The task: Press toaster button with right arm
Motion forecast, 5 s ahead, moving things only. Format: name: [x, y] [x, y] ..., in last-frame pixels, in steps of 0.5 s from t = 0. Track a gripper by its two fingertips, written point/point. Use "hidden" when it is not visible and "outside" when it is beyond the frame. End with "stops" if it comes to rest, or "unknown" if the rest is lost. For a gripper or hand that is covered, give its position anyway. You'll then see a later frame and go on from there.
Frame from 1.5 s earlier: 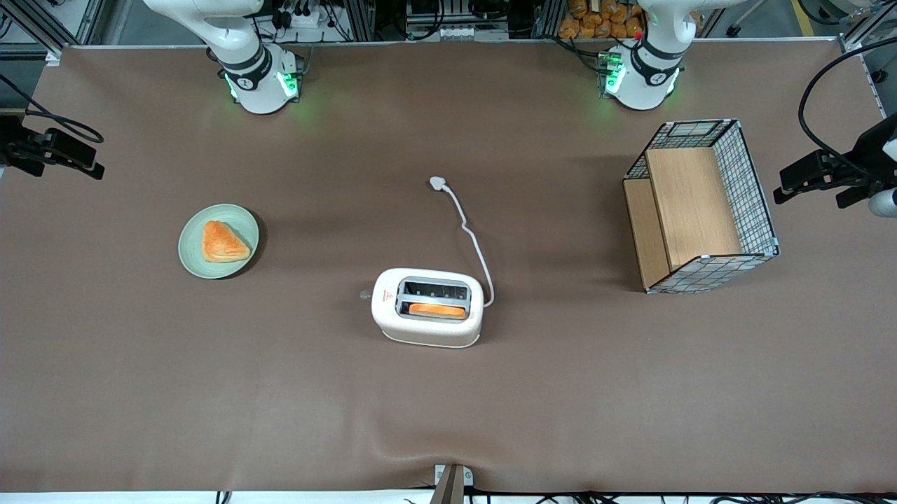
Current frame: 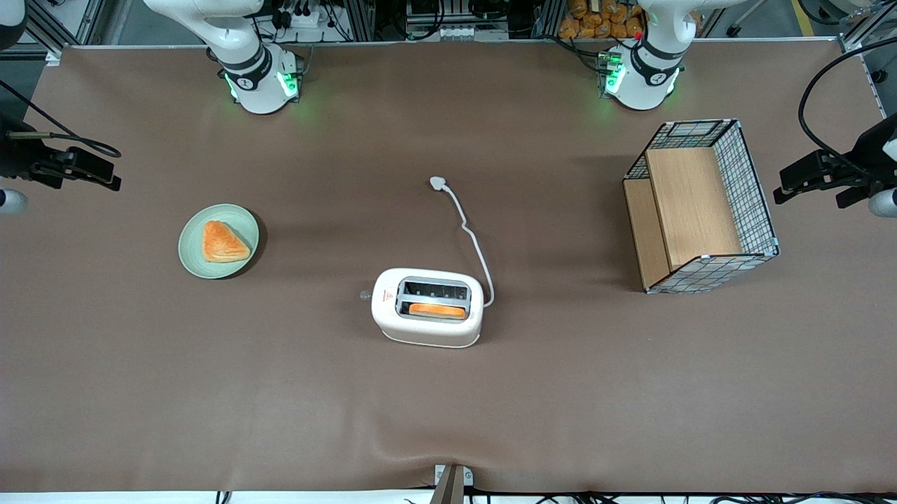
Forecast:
gripper: [64, 184]/[118, 185] [82, 192]/[134, 192] [150, 213]/[191, 211] [229, 238]/[261, 235] [286, 250]/[320, 242] [309, 264]/[344, 254] [342, 279]/[354, 276] [353, 282]/[353, 282] [354, 289]/[355, 289] [356, 293]/[356, 293] [362, 295]/[363, 295]

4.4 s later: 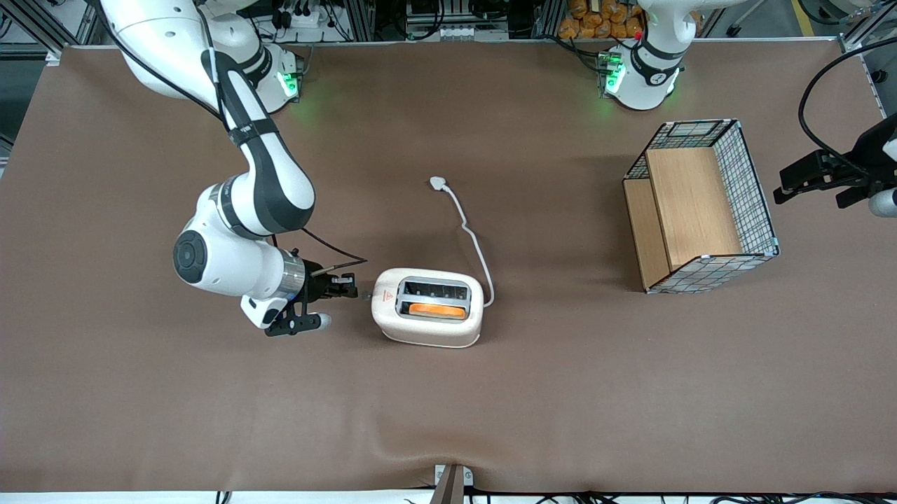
gripper: [356, 293]/[356, 293] [362, 295]/[362, 294] [363, 297]/[363, 297] [365, 300]/[365, 300] [366, 302]/[367, 302] [367, 303]/[368, 303] [367, 303]/[368, 303] [360, 303]/[360, 303] [284, 300]/[298, 299] [156, 271]/[196, 266] [74, 207]/[127, 202]

